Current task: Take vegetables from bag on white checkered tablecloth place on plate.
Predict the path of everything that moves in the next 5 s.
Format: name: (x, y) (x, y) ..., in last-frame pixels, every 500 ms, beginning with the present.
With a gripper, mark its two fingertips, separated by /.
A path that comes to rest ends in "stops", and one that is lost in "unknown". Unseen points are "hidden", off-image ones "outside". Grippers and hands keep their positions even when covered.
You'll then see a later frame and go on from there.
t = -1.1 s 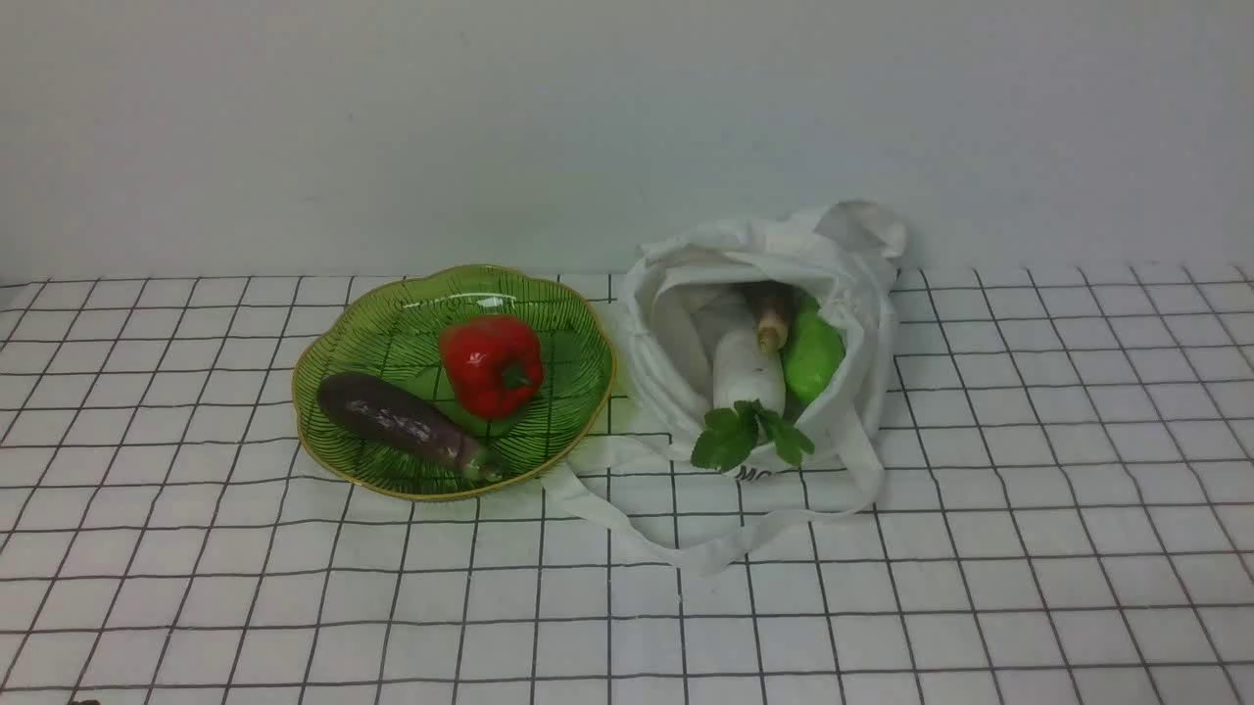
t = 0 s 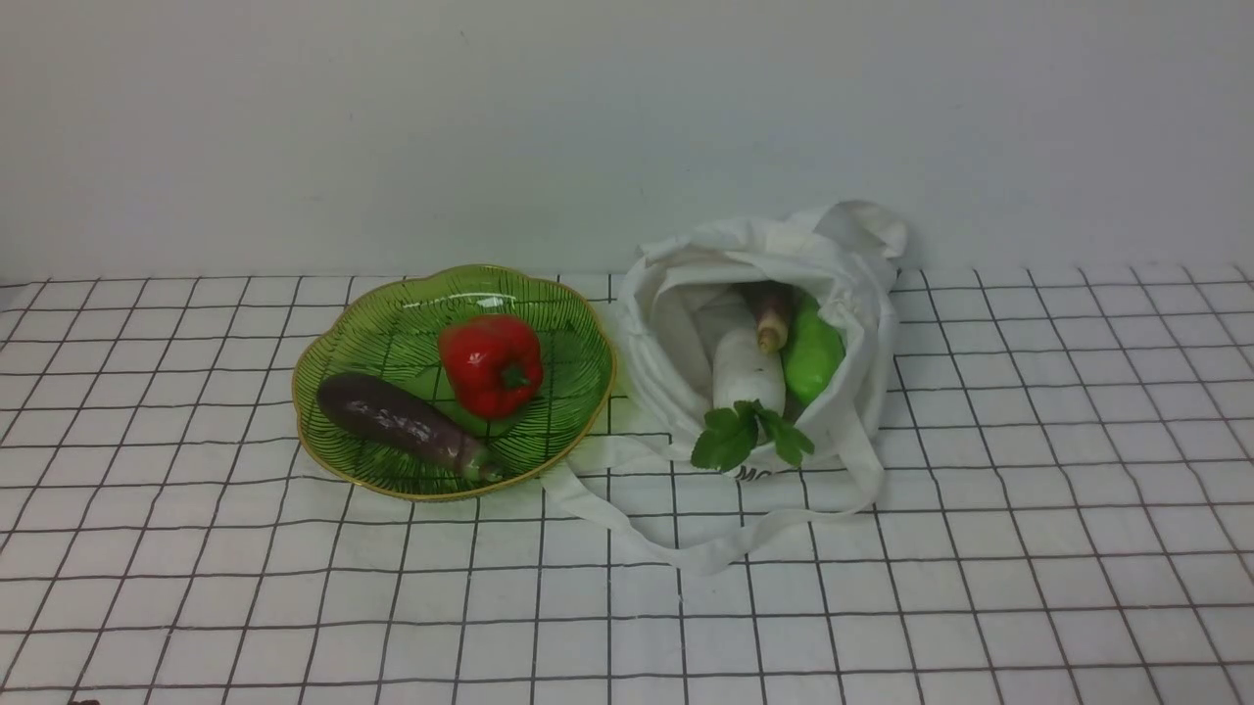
dark purple eggplant with tan stem: (768, 305) (768, 305) (768, 305) (768, 305) (768, 305) (768, 305) (768, 305) hidden hidden (776, 302) (610, 337)
robot's right gripper: outside outside outside outside (1004, 497)/(1005, 497) (774, 365)/(814, 359) (731, 310)/(797, 299) (739, 337)/(802, 330) (764, 329)/(794, 325) (781, 338)/(816, 330) (589, 376)/(627, 366)

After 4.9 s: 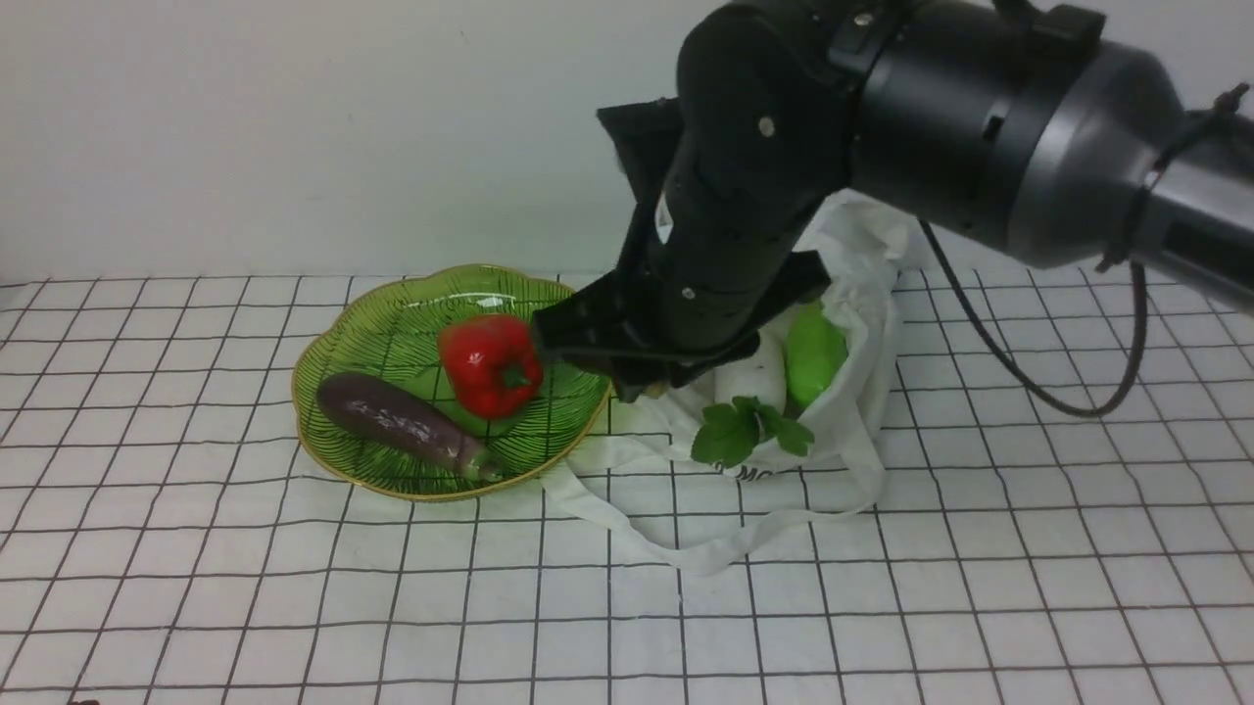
dark purple eggplant with tan stem: (637, 333) (470, 365) (445, 400) stops
robot's right gripper: (627, 381)/(665, 371) (475, 390)/(511, 379) (474, 366)/(572, 324) (610, 56)/(617, 52) outside (1244, 551)/(1244, 551) (1167, 639)/(1167, 639) (1188, 671)/(1188, 671) outside outside outside

